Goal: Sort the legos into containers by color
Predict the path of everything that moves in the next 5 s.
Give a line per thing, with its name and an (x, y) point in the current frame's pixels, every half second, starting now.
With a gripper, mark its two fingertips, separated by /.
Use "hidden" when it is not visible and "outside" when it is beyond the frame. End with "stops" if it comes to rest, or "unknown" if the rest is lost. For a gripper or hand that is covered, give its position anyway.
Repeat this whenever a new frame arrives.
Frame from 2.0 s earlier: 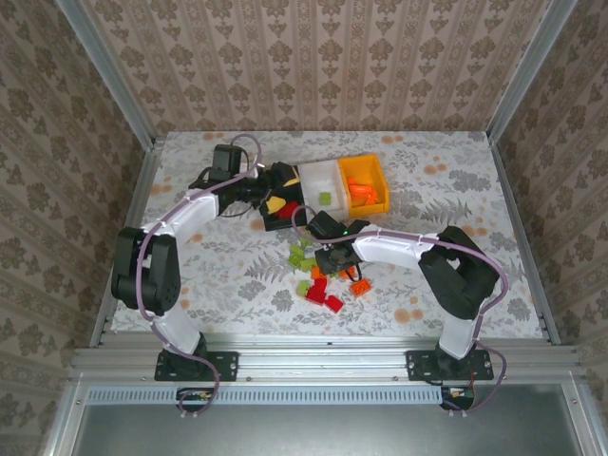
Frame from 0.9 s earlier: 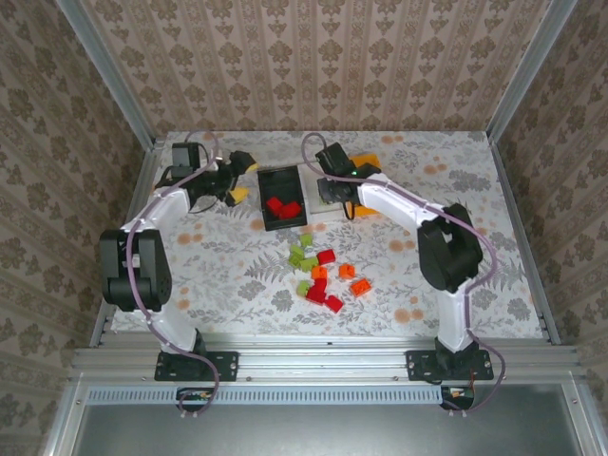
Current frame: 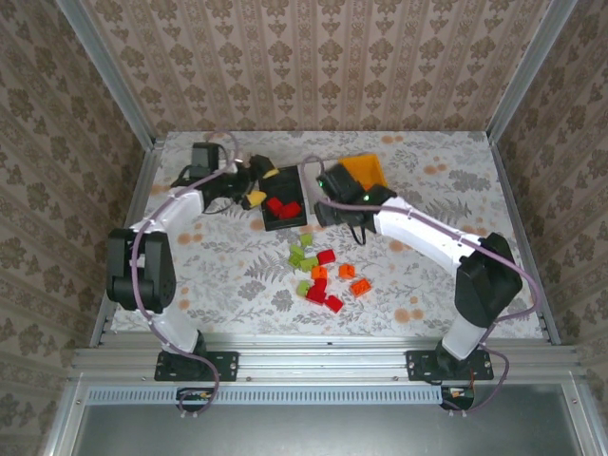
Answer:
red lego brick: (326, 256) hidden hidden hidden hidden hidden hidden hidden (293, 199) stops
robot's left gripper: (265, 194)/(277, 171) (282, 203)/(296, 182) (282, 204)/(296, 183) (280, 203)/(294, 182) (273, 201)/(287, 179) (221, 190)/(227, 163) (233, 188)/(238, 161) (299, 208)/(314, 187) (305, 215)/(320, 195) (304, 217)/(320, 197) (299, 215)/(315, 194)
robot's right gripper: (325, 211)/(343, 205) (326, 256)/(344, 250) (336, 244)/(355, 241) (331, 245)/(352, 241) (334, 239)/(348, 237) (272, 191)/(286, 188) (269, 193)/(290, 185) (330, 236)/(350, 230) (341, 265)/(364, 262) (341, 269)/(358, 267) (341, 269)/(352, 268)

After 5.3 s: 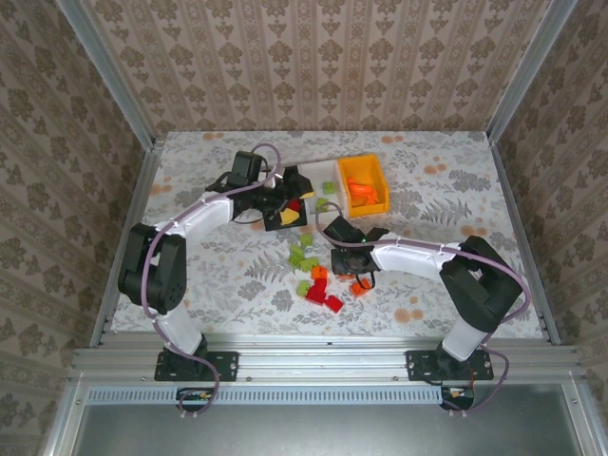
small orange lego brick: (346, 274) (351, 245) (356, 210) (359, 188) stops
long orange lego brick: (360, 287) (360, 287) (360, 287) (360, 287) (360, 287) hidden hidden hidden hidden (366, 179) (366, 179)
robot's left gripper: (299, 214)/(315, 194) (295, 213)/(311, 192) (315, 224)/(332, 206) (308, 220)/(325, 201) (308, 219)/(325, 200) (309, 219)/(326, 201) (308, 219)/(326, 200) (280, 205)/(295, 183) (264, 199)/(276, 176) stops
robot's right gripper: (340, 265)/(351, 264) (344, 235)/(356, 234) (362, 181)/(373, 182) (359, 174)/(377, 174) (342, 260)/(369, 253) (353, 293)/(377, 284) (359, 285)/(373, 280) (366, 193)/(380, 192) (357, 179)/(379, 176) (307, 244)/(328, 237) (301, 268)/(321, 259)

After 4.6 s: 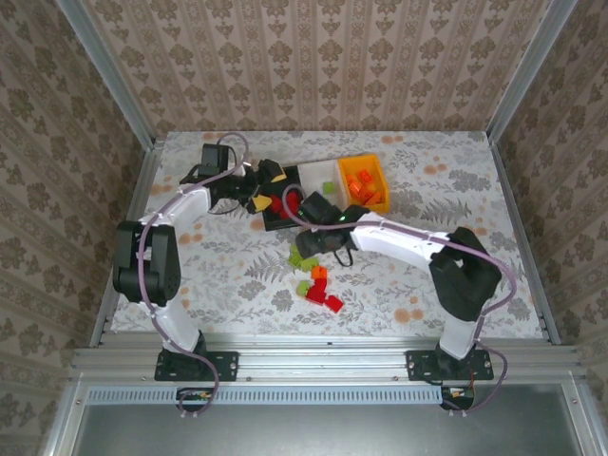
green lego brick: (309, 264) hidden hidden hidden (327, 196) (327, 196) (327, 196) (327, 196) (327, 196) hidden hidden
green lego brick: hidden hidden hidden hidden (306, 240) hidden hidden hidden hidden hidden (321, 235)
robot's right gripper: (306, 245)/(328, 238) (302, 268)/(321, 259) (304, 263)/(319, 257) (321, 196)/(338, 193) (317, 189)/(338, 184) (291, 229)/(311, 222) (294, 237)/(311, 232) (298, 236)/(312, 232) (308, 241)/(320, 238) (319, 194)/(332, 192) (313, 231)/(335, 225)

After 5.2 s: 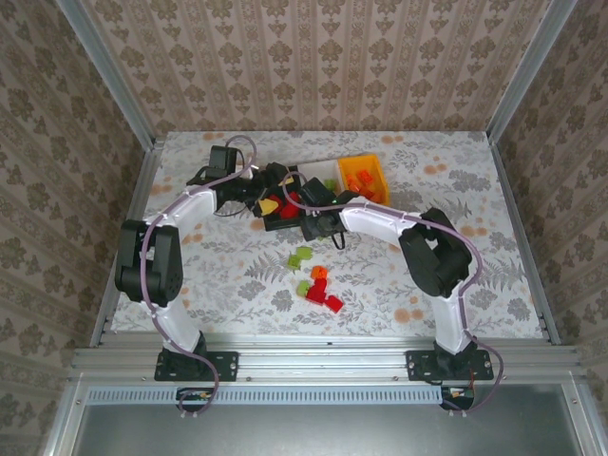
green lego brick: (321, 235) hidden (333, 204) stops
small orange lego brick: (319, 273) (319, 273) (319, 273) (319, 273) (319, 273) hidden hidden hidden (360, 187) stops
robot's left gripper: (278, 204)/(292, 181) (278, 203)/(292, 181) (264, 198)/(277, 174) (258, 196)/(270, 171) (270, 199)/(284, 176) (271, 199)/(285, 176) (271, 199)/(285, 176) (271, 199)/(285, 176) (292, 209)/(307, 188) (292, 211)/(308, 189) (246, 195)/(256, 169)
robot's right gripper: (311, 231)/(332, 224) (319, 232)/(329, 229) (321, 186)/(330, 184) (316, 185)/(336, 180) (316, 270)/(337, 261) (308, 276)/(325, 271) (308, 271)/(318, 267) (318, 255)/(327, 252) (354, 189)/(364, 189) (354, 172)/(372, 172) (293, 252)/(311, 243)

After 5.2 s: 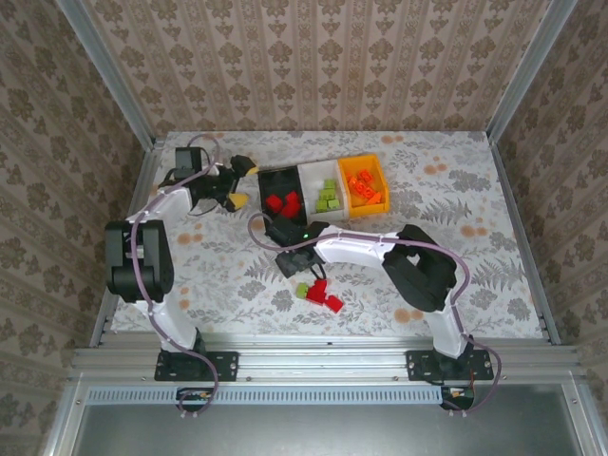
robot's left gripper: (248, 196)/(257, 170) (250, 195)/(259, 169) (250, 195)/(260, 169) (249, 194)/(258, 167) (237, 189)/(243, 162) (259, 194)/(268, 168) (267, 199)/(278, 174) (263, 198)/(274, 173) (263, 198)/(274, 173) (263, 198)/(273, 173) (252, 195)/(261, 169)
robot's right gripper: (289, 265)/(305, 255) (285, 266)/(298, 257) (283, 267)/(298, 257) (284, 265)/(294, 258) (280, 235)/(290, 230) (317, 180)/(328, 178) (319, 185)/(338, 180) (295, 250)/(316, 238) (304, 245)/(314, 240) (308, 231)/(317, 226) (324, 178)/(334, 175)

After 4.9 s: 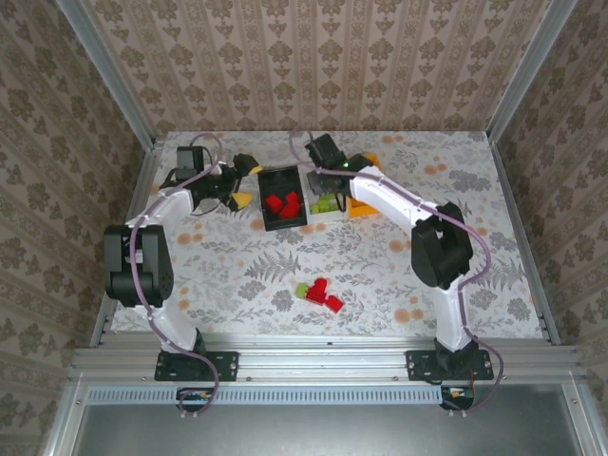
red lego brick: (333, 303) (333, 303) (333, 303) (333, 303) hidden hidden hidden hidden hidden hidden (289, 199)
robot's left gripper: (252, 195)/(262, 169) (253, 195)/(262, 169) (269, 198)/(284, 175) (310, 215)/(328, 198) (306, 220)/(325, 201) (282, 202)/(297, 181) (242, 190)/(252, 164) (242, 189)/(251, 163) (259, 193)/(270, 168) (289, 207)/(305, 186) (288, 208)/(305, 187)
robot's right gripper: (318, 184)/(328, 181) (323, 184)/(339, 179) (330, 229)/(345, 223) (331, 306)/(349, 291) (331, 310)/(345, 298) (337, 289)/(346, 281) (295, 216)/(305, 210) (280, 201)/(293, 193) (296, 224)/(315, 214) (315, 273)/(336, 270) (316, 281)/(331, 282)

